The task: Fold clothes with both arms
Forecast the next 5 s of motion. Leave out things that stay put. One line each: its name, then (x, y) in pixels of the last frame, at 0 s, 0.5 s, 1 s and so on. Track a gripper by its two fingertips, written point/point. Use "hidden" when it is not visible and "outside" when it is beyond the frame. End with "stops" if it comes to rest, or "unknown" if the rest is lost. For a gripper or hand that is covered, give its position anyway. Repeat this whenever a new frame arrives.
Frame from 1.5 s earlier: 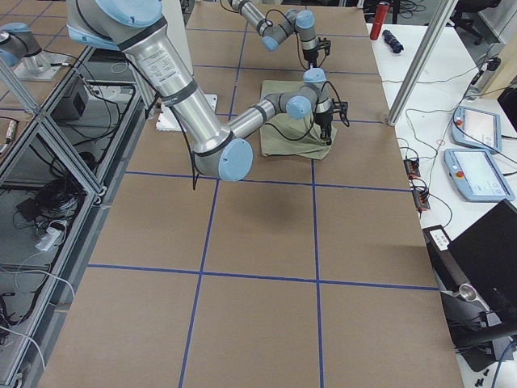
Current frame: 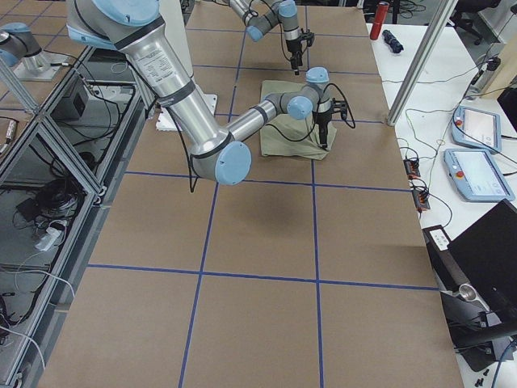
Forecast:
olive green shirt: (296, 120) (296, 120) (296, 120) (296, 120) (296, 120) (296, 119) (302, 114) (309, 107) (317, 101) stops
robot's left gripper: (300, 68)/(297, 76) (278, 75)/(275, 81) (270, 81)/(267, 86) (268, 84)/(266, 87) (265, 86)/(264, 87) (266, 81)/(266, 81) (296, 66)/(296, 66) (334, 68)/(334, 68) (351, 66)/(350, 67) (344, 57)/(340, 64) (339, 56)/(334, 63)
robot's right gripper: (325, 134)/(325, 147) (325, 134)/(324, 148) (325, 134)/(324, 148) (324, 134)/(324, 148) (324, 134)/(324, 148) (324, 135)/(323, 149) (324, 134)/(323, 148) (323, 131)/(323, 145) (321, 127)/(320, 141) (321, 118)/(320, 132) (316, 119)/(316, 128)

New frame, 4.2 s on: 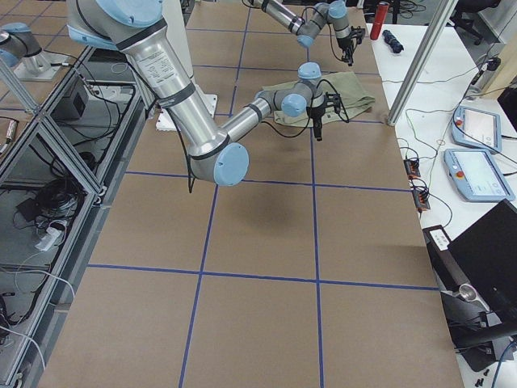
olive green shirt: (320, 99) (320, 99) (320, 99) (320, 99) (320, 99) (319, 101) (315, 105) (310, 111) (305, 116) stops
robot's left gripper: (350, 64)/(349, 67) (342, 55)/(337, 63) (339, 56)/(334, 64) stops
robot's right gripper: (319, 125)/(319, 139) (321, 117)/(320, 130) (314, 120)/(314, 128) (312, 122)/(311, 129) (311, 124)/(311, 128) (309, 127)/(309, 127) (293, 129)/(293, 129) (278, 136)/(278, 136) (279, 125)/(278, 132) (284, 112)/(284, 122) (281, 118)/(281, 124)

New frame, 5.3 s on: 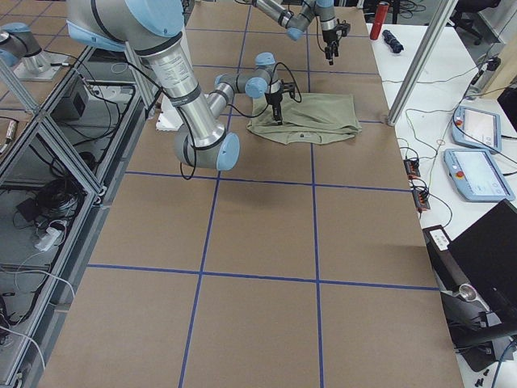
robot's left gripper: (336, 59)/(331, 66) (336, 59)/(331, 67) (336, 59)/(331, 67) (336, 59)/(331, 67) (336, 58)/(331, 66) (316, 65)/(313, 70) (280, 76)/(279, 80) (261, 89)/(262, 92) (257, 93)/(258, 96) (254, 94)/(255, 98) (254, 96)/(254, 98)
robot's right gripper: (280, 120)/(280, 125) (280, 123)/(280, 124) (283, 129)/(283, 129) (282, 137)/(282, 137) (286, 128)/(286, 135) (286, 120)/(285, 135) (273, 119)/(268, 135) stops

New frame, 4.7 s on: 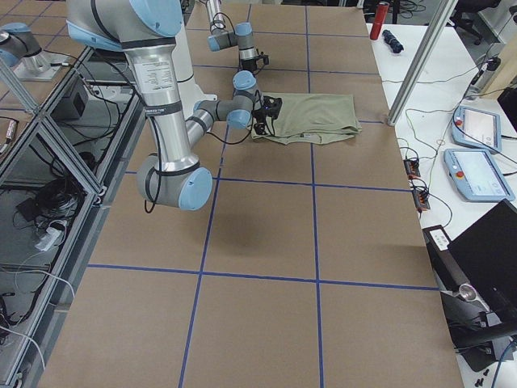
olive green shirt: (305, 118) (305, 118) (305, 118) (305, 118) (305, 118) (306, 118) (306, 117) (307, 116) (295, 114) (288, 114) (290, 116)
robot's left gripper: (254, 95)/(255, 98) (254, 97)/(254, 98) (253, 97)/(253, 97) (253, 97)/(253, 97) (253, 97)/(253, 97) (253, 97)/(253, 97) (253, 97)/(253, 97) (252, 95)/(252, 95) (243, 80)/(243, 80) (241, 69)/(241, 69) (277, 79)/(277, 80)
robot's right gripper: (271, 118)/(265, 134) (269, 119)/(263, 136) (268, 119)/(258, 133) (262, 122)/(251, 134) (262, 125)/(251, 137) (262, 125)/(252, 137) (262, 125)/(254, 133) (260, 124)/(259, 125) (251, 106)/(250, 107) (250, 103)/(249, 104) (277, 111)/(276, 111)

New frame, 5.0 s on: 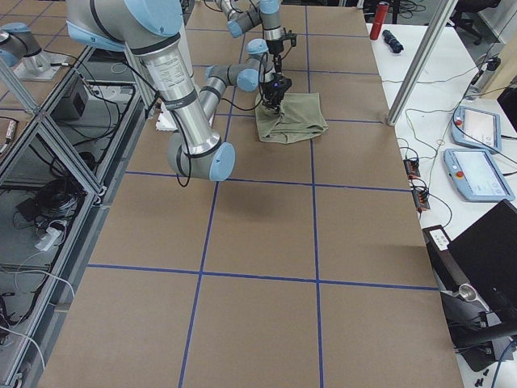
olive green shirt: (290, 116) (293, 116) (297, 116) (297, 116) (297, 116) (297, 116) (297, 116) (304, 121) (310, 124) stops
robot's left gripper: (276, 79)/(276, 79) (304, 83)/(303, 83) (313, 83)/(313, 84) (313, 86)/(313, 87) (316, 79)/(313, 86) (316, 75)/(313, 83) (316, 75)/(313, 83) (316, 75)/(313, 83) (316, 75)/(313, 82) (316, 80)/(315, 88) (321, 88)/(323, 97)
robot's right gripper: (276, 110)/(275, 111) (297, 115)/(296, 116) (304, 119)/(303, 120) (308, 122)/(307, 123) (310, 108)/(304, 119) (297, 106)/(292, 119) (292, 109)/(289, 120) (310, 125)/(306, 136) (345, 136)/(339, 147) (347, 125)/(342, 138) (340, 126)/(337, 140)

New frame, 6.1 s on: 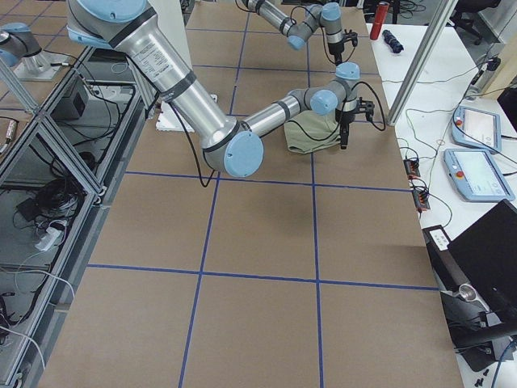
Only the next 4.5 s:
robot's left gripper: (340, 71)/(341, 80) (331, 35)/(327, 43) outside/(309, 4) outside outside stops
robot's right gripper: (342, 134)/(342, 148) (355, 161)/(361, 179) (332, 234)/(342, 262) (314, 248)/(320, 278) (308, 241)/(311, 270) (306, 240)/(309, 270) (305, 240)/(307, 269) (304, 240)/(307, 269) (304, 240)/(307, 269) (300, 244)/(303, 273)

